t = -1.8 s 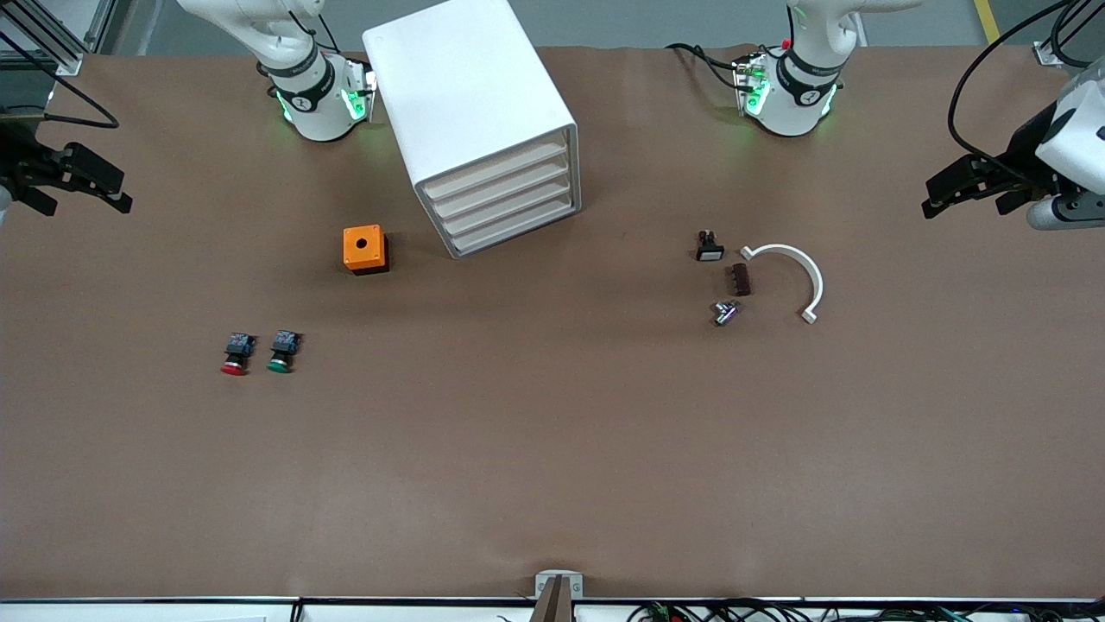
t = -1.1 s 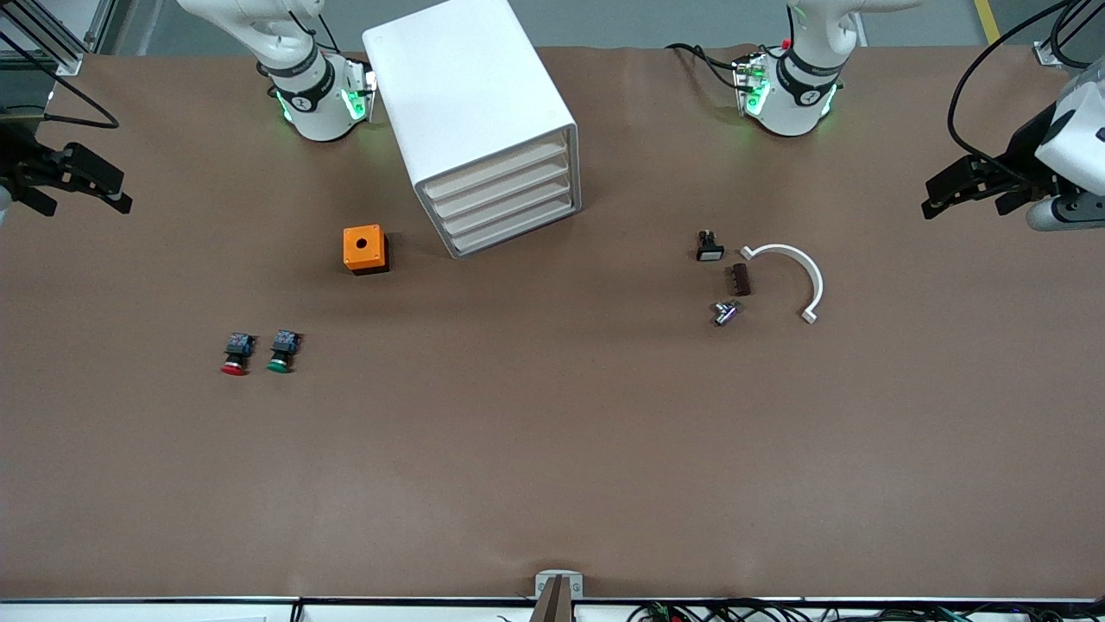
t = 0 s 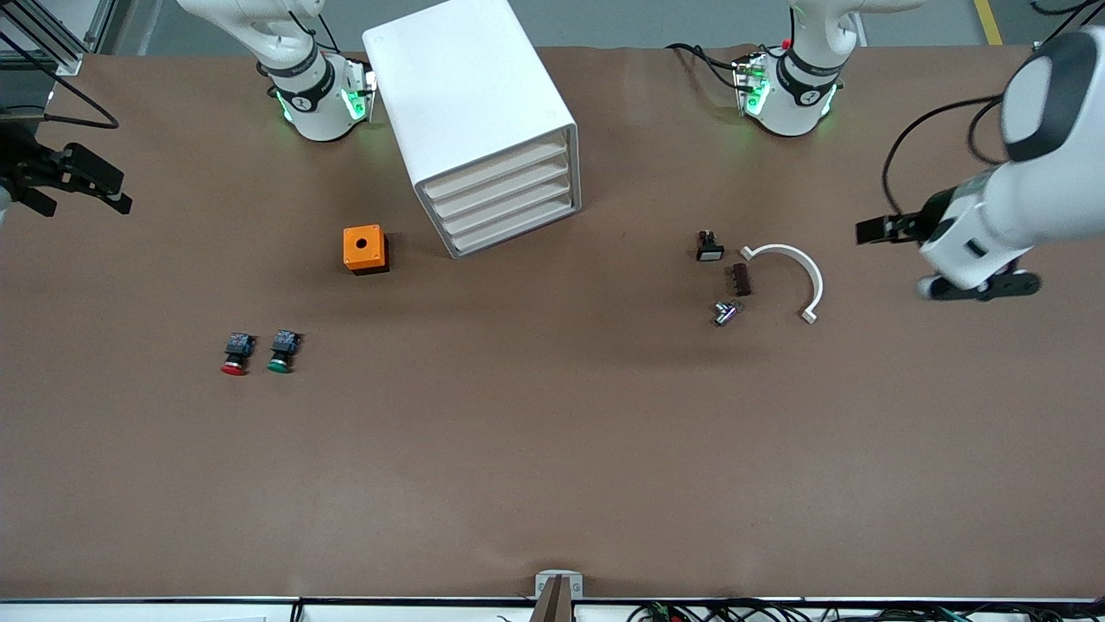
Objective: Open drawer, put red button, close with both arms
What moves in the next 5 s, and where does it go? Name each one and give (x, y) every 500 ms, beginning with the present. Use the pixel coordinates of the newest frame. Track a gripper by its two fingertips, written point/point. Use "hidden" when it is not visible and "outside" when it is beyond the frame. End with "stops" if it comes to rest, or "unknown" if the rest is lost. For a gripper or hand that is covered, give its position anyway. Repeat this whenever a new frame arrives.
white drawer: (480, 135) (480, 135) (480, 135) (480, 135) (480, 135) (480, 135) (480, 135) (480, 135) (482, 139) (488, 155) (497, 176)
robot's left gripper: (859, 239)/(919, 235) (789, 277)/(841, 260) (716, 292)/(758, 260) (654, 292)/(682, 247) (604, 281)/(615, 233) (572, 247)/(577, 207) (554, 220)/(557, 184) (546, 185)/(547, 158) (540, 160)/(540, 148) (543, 162)/(543, 159) (555, 187)/(555, 185)
robot's right gripper: (57, 210)/(127, 208) (51, 213)/(122, 211) (65, 236)/(133, 234) (71, 279)/(135, 277) (59, 278)/(125, 276) (90, 292)/(148, 294) (137, 312)/(188, 315) (184, 332)/(230, 336) (206, 343)/(249, 348) (213, 343)/(255, 349) (219, 343)/(257, 348)

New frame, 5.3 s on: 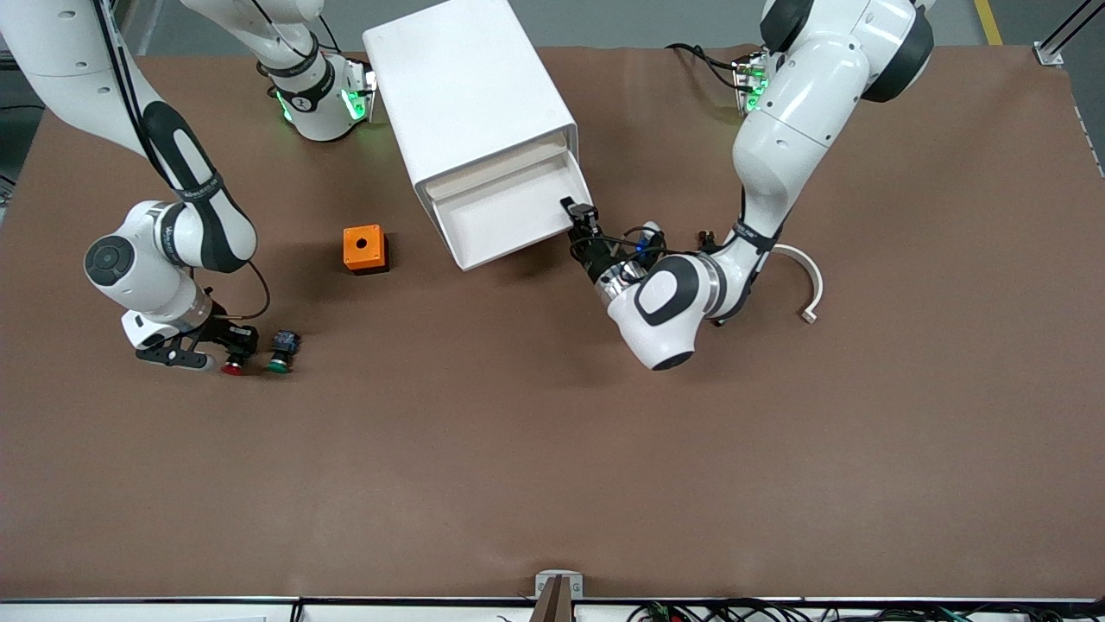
red push button: (237, 352) (235, 349) (228, 343) (317, 296) (394, 262) (455, 232) (493, 220) (523, 218) stops
robot's left gripper: (563, 202)/(563, 199) (571, 226)/(572, 220) (571, 242)/(574, 218) (578, 271)/(587, 233) (586, 293)/(608, 249) (599, 308)/(634, 270) (621, 338)/(660, 306) (629, 351)/(673, 324) (617, 361)/(664, 338) (595, 358)/(639, 331) (591, 364)/(632, 334)
robot's right gripper: (230, 345)/(250, 348) (228, 340)/(246, 343) (227, 328)/(247, 335) (320, 275)/(340, 285) (398, 242)/(416, 255) (459, 218)/(476, 231) (498, 204)/(514, 218) (526, 204)/(541, 217) (530, 202)/(544, 215) (529, 203)/(543, 216) (520, 198)/(546, 225)

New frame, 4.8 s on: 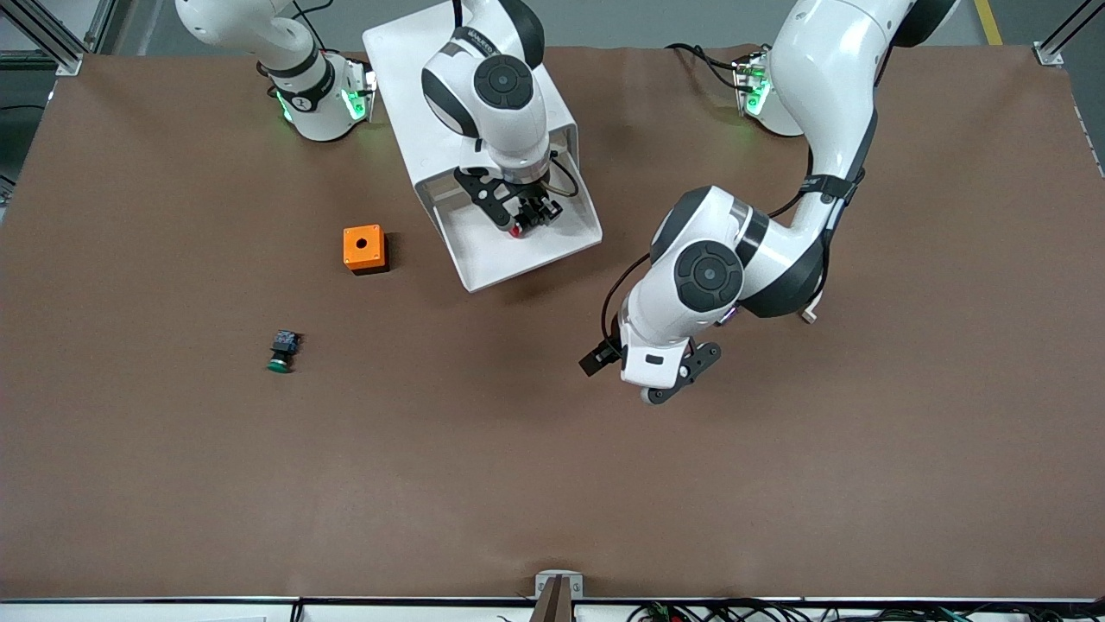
white drawer: (513, 211) (513, 211) (513, 211) (513, 211) (508, 201) (501, 185) (494, 169) (489, 157) (485, 147) (482, 140) (481, 136)
robot's left gripper: (592, 363)/(633, 333) (591, 365)/(632, 334) (572, 351)/(615, 323) (529, 306)/(573, 285) (517, 286)/(562, 268) (499, 263)/(544, 249) (489, 241)/(534, 229) (486, 233)/(531, 222) (479, 222)/(523, 211) (476, 218)/(520, 206) (472, 214)/(516, 201)
robot's right gripper: (526, 202)/(543, 219) (505, 188)/(545, 219) (426, 210)/(478, 234) (285, 239)/(347, 249) (161, 244)/(225, 243) (100, 246)/(168, 246) (98, 246)/(166, 246) (87, 247)/(155, 247) (67, 239)/(139, 235) (54, 222)/(127, 218) (50, 203)/(124, 199)

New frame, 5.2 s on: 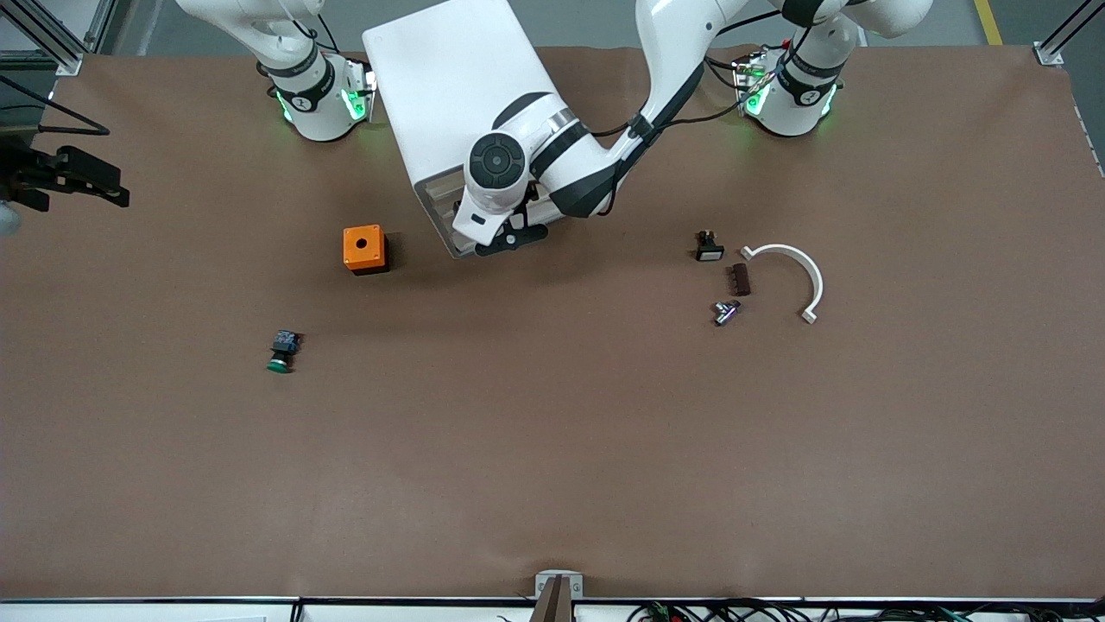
robot's left gripper: (472, 214)/(516, 201) (471, 214)/(515, 201) (492, 258)/(536, 239) (548, 313)/(592, 286) (623, 345)/(663, 310) (743, 338)/(776, 292) (839, 297)/(889, 279) (910, 277)/(969, 272) (918, 305)/(979, 302) (916, 313)/(981, 310) (934, 295)/(1001, 292)
robot's right gripper: (50, 203)/(125, 199) (48, 193)/(123, 188) (56, 181)/(130, 177) (50, 186)/(124, 183) (45, 190)/(116, 187) stops

